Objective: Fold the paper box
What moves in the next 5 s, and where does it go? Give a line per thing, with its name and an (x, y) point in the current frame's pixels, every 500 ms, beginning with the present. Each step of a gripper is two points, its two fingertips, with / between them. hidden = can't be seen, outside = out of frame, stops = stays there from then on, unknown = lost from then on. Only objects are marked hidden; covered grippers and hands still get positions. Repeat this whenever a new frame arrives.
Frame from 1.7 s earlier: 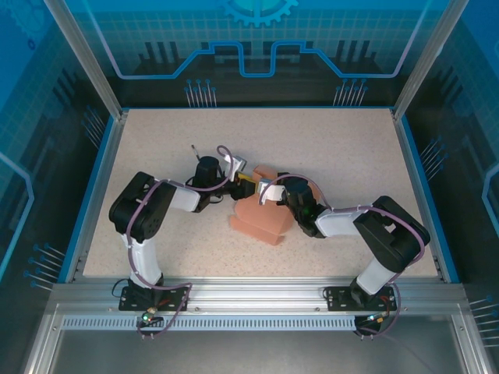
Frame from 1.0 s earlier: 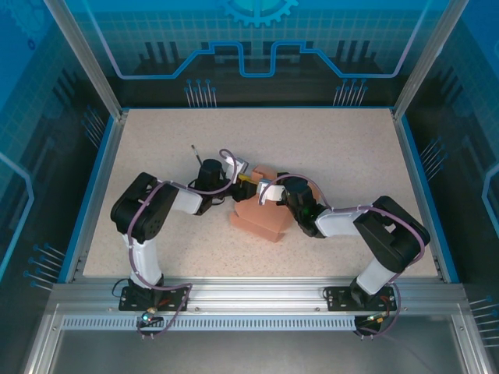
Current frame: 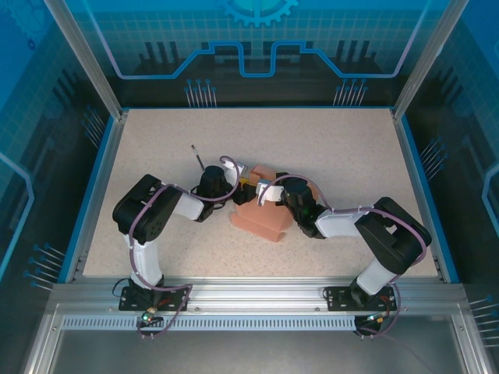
robot's left gripper: (248, 181)/(257, 187) (251, 177)/(262, 184) (250, 176)/(259, 180) (249, 176)/(257, 180) (250, 176)/(256, 178) (252, 175)/(256, 176) (251, 176)/(254, 176) (246, 175)/(254, 177) (239, 178)/(252, 181) (236, 183)/(251, 187) (242, 179)/(252, 182)

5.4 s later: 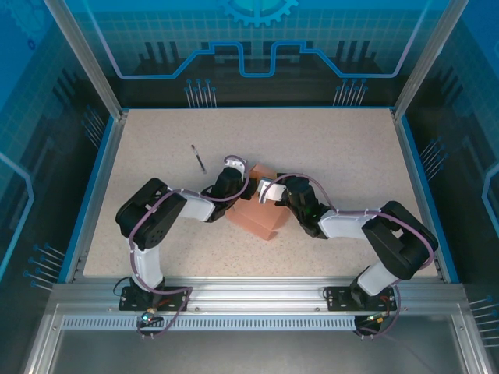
salmon-pink paper box: (265, 200) (265, 203) (265, 203) (264, 201) (261, 197) (259, 194) stops
robot's left gripper: (242, 178)/(252, 179) (241, 173)/(255, 176) (246, 174)/(254, 176) (247, 175)/(250, 175) (243, 170)/(244, 170) (237, 171)/(239, 171) (236, 170)/(238, 170) stops
robot's right gripper: (276, 176)/(277, 175) (277, 176)/(277, 176) (276, 177)/(276, 176) (275, 179)/(277, 174) (274, 176)/(282, 163) (275, 168)/(291, 158) (273, 174)/(290, 167) (267, 172)/(281, 168) (267, 174)/(279, 173) (275, 180)/(291, 179) (275, 192)/(290, 190)

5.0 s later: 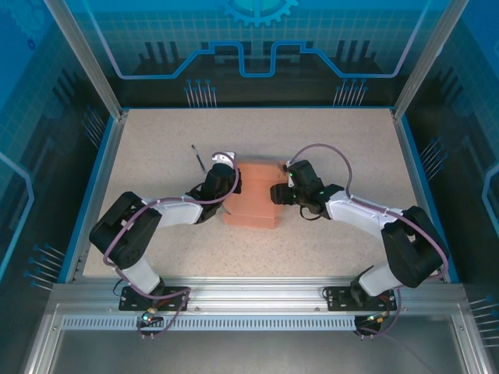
robot's right gripper: (275, 192)/(290, 190) (269, 183)/(283, 181) (263, 184)/(274, 182) (268, 185)/(281, 182) (286, 182)/(302, 179) (318, 163)/(335, 163) (304, 173)/(318, 172) (292, 175)/(304, 174) (288, 183)/(300, 180) (285, 184)/(295, 181) (280, 181)/(290, 179)

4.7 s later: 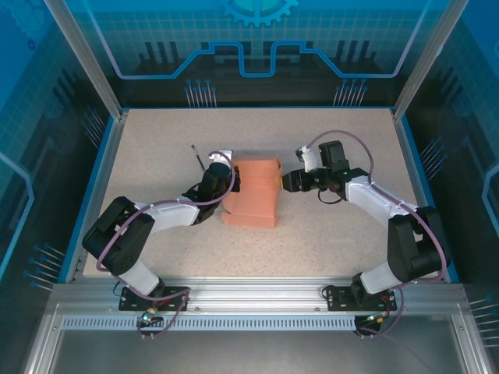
robot's right gripper: (282, 182)/(292, 179) (277, 182)/(287, 180) (285, 188)/(298, 186) (276, 206)/(288, 206) (277, 205)/(279, 205) (278, 201)/(279, 201) (281, 192)/(285, 193) (303, 174)/(313, 173) (290, 180)/(299, 178) (277, 178)/(287, 175) (272, 179)/(283, 174)

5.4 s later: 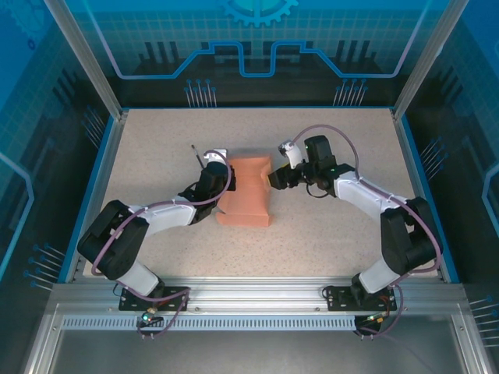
robot's right gripper: (268, 177)/(279, 170) (284, 183)/(298, 178) (273, 206)/(286, 206) (269, 200)/(272, 201) (274, 196)/(274, 197) (273, 195)/(275, 195) (289, 191)/(298, 192) (297, 177)/(306, 175) (298, 179)/(308, 175) (283, 176)/(292, 171) (277, 176)/(288, 169)

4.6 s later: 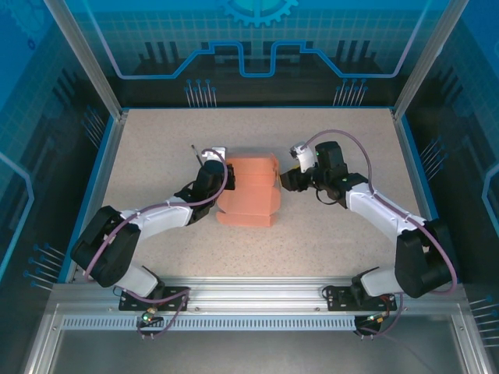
salmon-pink paper box: (249, 189) (249, 189) (249, 188) (249, 187) (250, 184) (252, 181) (252, 178) (254, 176) (255, 178) (258, 180) (256, 184)
robot's right gripper: (281, 177)/(290, 171) (278, 176)/(289, 170) (284, 184)/(293, 180) (276, 181)/(284, 178) (275, 172)/(283, 167) (271, 165)/(278, 158) (269, 160)/(273, 154) (266, 157)/(271, 152) (265, 153)/(268, 150) (271, 151)/(273, 151) (270, 156)/(277, 153)

